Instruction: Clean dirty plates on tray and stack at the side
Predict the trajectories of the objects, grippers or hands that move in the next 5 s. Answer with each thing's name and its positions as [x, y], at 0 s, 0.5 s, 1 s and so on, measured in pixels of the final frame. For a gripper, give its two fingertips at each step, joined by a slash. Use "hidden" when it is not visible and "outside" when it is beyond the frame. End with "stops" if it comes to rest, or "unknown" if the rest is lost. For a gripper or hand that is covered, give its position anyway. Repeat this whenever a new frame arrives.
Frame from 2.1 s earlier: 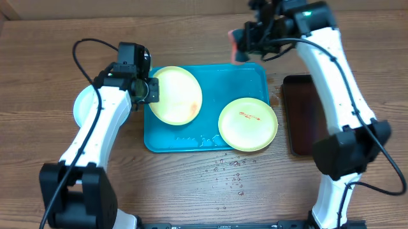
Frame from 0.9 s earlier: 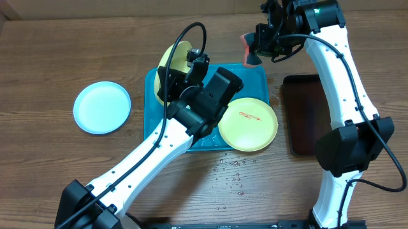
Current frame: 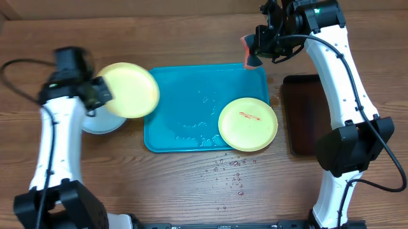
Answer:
yellow plate: [128, 90] [97, 103] [100, 106] stops
yellow plate: [248, 124] [248, 124] [248, 124] [248, 124] [248, 124] [249, 124] [251, 125] [251, 125] [247, 124] [238, 119] [225, 107]
robot's left gripper: [97, 98]/[97, 98] [66, 116]/[66, 116] [75, 123]/[92, 109] [133, 85]/[158, 76] [200, 100]/[222, 100] [212, 112]/[220, 113] [208, 113]/[220, 114] [210, 110]/[221, 111] [217, 116]/[220, 116] [212, 112]/[212, 112] [173, 81]/[192, 87]

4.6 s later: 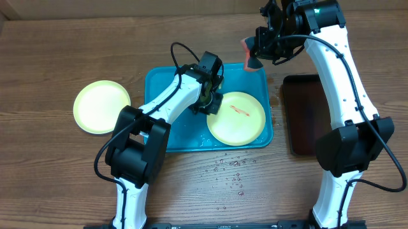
yellow plate: [236, 118] [224, 106] [211, 93] [216, 96] [216, 100] [218, 106] [221, 113] [224, 112] [219, 103] [219, 108] [202, 100]
red and dark green sponge: [251, 53] [251, 53] [251, 53] [249, 56] [238, 76] [234, 99] [218, 116] [235, 115] [230, 94] [204, 111] [231, 80]
robot's left gripper: [209, 108]/[209, 108] [174, 83]/[193, 90] [178, 107]/[196, 103] [193, 107]/[193, 106] [187, 105]/[187, 105] [193, 107]/[193, 107] [196, 109]/[196, 109] [197, 109]/[197, 109] [192, 107]/[193, 107] [192, 107]/[192, 107] [174, 96]/[174, 96]
robot's right gripper: [252, 55]/[253, 55] [253, 55]/[253, 55] [253, 55]/[253, 55] [252, 55]/[252, 55] [237, 79]/[237, 79] [234, 99]/[234, 99] [215, 113]/[215, 113] [240, 116]/[240, 116] [228, 93]/[229, 93] [203, 112]/[203, 112] [236, 76]/[236, 76]

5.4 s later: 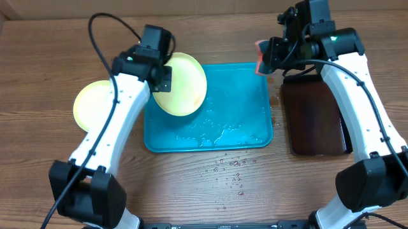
yellow plate: [180, 84] [179, 70] [155, 71] [120, 80] [87, 89] [94, 103] [102, 106] stops
red and dark green sponge: [264, 57] [266, 58] [267, 59] [268, 60] [268, 60] [268, 61] [269, 63] [275, 65] [306, 89] [324, 109] [314, 112]
robot's left gripper: [152, 80]/[152, 80] [164, 66]/[164, 66] [163, 59]/[163, 59] [143, 81]/[143, 81] [58, 104]/[58, 104] [68, 118]/[68, 118] [66, 123]/[77, 113] [83, 93]/[98, 85] [130, 76]/[157, 74] [137, 72]/[168, 71] [137, 72]/[168, 71]
robot's right gripper: [266, 59]/[266, 59] [268, 59]/[268, 59] [268, 60]/[268, 60] [269, 62]/[269, 62] [269, 62]/[269, 62] [270, 63]/[270, 63] [270, 63]/[270, 63] [271, 66]/[271, 66] [330, 81]/[330, 81] [318, 113]/[324, 114] [312, 88]/[335, 91]

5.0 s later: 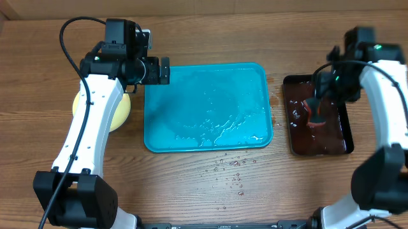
robot's left gripper: [137, 72]/[168, 71] [137, 72]/[168, 71] [137, 72]/[168, 71] [137, 72]/[168, 71] [137, 72]/[168, 71] [137, 72]/[168, 71] [137, 72]/[168, 71] [137, 72]/[168, 71] [137, 72]/[168, 71] [137, 72]/[168, 71] [105, 51]/[145, 53]
robot's right gripper: [313, 92]/[333, 95] [330, 74]/[370, 80] [337, 119]/[382, 122] [362, 110]/outside [332, 108]/[378, 105] [314, 123]/[353, 119] [308, 124]/[344, 120] [300, 129]/[333, 126] stops

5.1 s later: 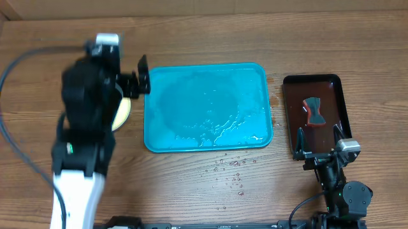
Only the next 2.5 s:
robot's left gripper: [102, 60]/[143, 62] [108, 124]/[144, 126] [115, 134]/[150, 136] stops

